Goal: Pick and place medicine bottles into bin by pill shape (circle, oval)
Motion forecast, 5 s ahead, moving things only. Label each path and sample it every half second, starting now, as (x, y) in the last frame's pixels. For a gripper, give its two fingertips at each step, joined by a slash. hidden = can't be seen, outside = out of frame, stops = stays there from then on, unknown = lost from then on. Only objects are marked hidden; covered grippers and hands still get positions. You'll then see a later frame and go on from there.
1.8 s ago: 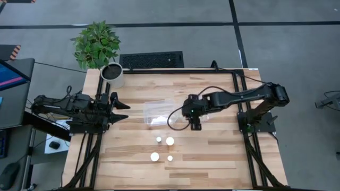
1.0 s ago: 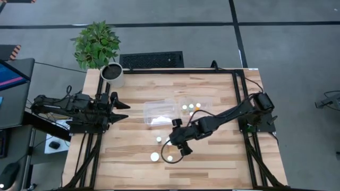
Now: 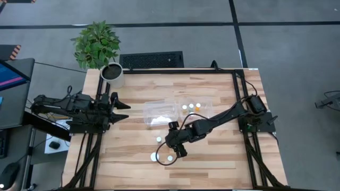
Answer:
robot's right gripper: (170, 147)/(168, 137) (170, 148)/(168, 138) (170, 147)/(168, 137) (172, 144)/(170, 136) (170, 130)/(168, 121) (166, 114)/(166, 107) (166, 114)/(166, 107) (165, 115)/(166, 108) (166, 115)/(166, 107) (167, 115)/(167, 107) (173, 122)/(172, 112)

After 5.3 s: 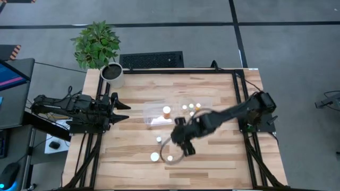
robot's right gripper: (177, 145)/(174, 134) (169, 159)/(167, 149) (169, 163)/(167, 153) (170, 162)/(168, 152) (170, 160)/(168, 153) (169, 156)/(168, 151) (167, 131)/(166, 126) (164, 119)/(164, 114) (164, 118)/(164, 113) (164, 119)/(164, 114) (164, 121)/(164, 116)

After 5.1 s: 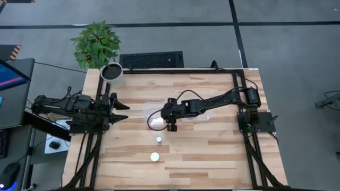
robot's right gripper: (164, 119)/(164, 115) (166, 118)/(167, 113) (166, 119)/(166, 114) (166, 120)/(166, 113) (165, 121)/(165, 113) (160, 131)/(158, 123) (158, 142)/(156, 133) stops

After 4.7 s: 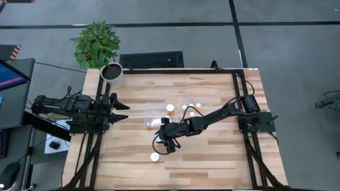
small dark bottle with white cap: (159, 140) (159, 140) (159, 140) (158, 140) (156, 140) (156, 123) (152, 112) (153, 113) stops
robot's right gripper: (157, 143)/(156, 135) (157, 144)/(156, 135) (158, 144)/(156, 136) (158, 143)/(157, 138) (155, 142)/(154, 138) (153, 127)/(152, 122) (152, 114)/(152, 110) (152, 115)/(152, 111) (153, 117)/(153, 112) (152, 117)/(153, 111) (153, 113)/(154, 106)

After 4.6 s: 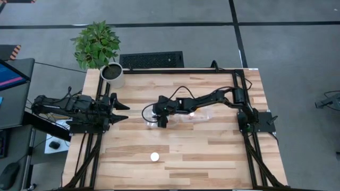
large amber bottle with white cap: (155, 157) (155, 157) (155, 157) (155, 157) (155, 157) (155, 157) (155, 157) (154, 154) (156, 138) (159, 117) (160, 114)
robot's right gripper: (152, 117)/(153, 110) (154, 115)/(155, 107) (160, 146)/(157, 138) (158, 161)/(153, 149) (156, 164)/(151, 152) (156, 163)/(152, 152) (156, 161)/(153, 151) (156, 160)/(153, 153) (157, 143)/(154, 134) (159, 123)/(157, 115) (158, 116)/(157, 109)

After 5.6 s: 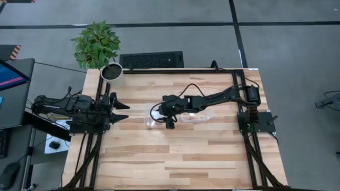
robot's left gripper: (130, 108)/(129, 116) (130, 108)/(129, 116) (130, 108)/(129, 116) (130, 107)/(129, 115) (130, 106)/(129, 114) (130, 107)/(129, 114) (121, 102)/(118, 111) (128, 109)/(126, 117) (133, 113)/(132, 121) stops
robot's right gripper: (157, 119)/(157, 112) (159, 121)/(158, 114) (160, 122)/(159, 114) (161, 122)/(160, 114) (161, 120)/(160, 110) (189, 102)/(188, 90) (205, 105)/(206, 95) (205, 109)/(206, 100) (205, 109)/(206, 100) (206, 111)/(207, 103) (206, 112)/(207, 104)

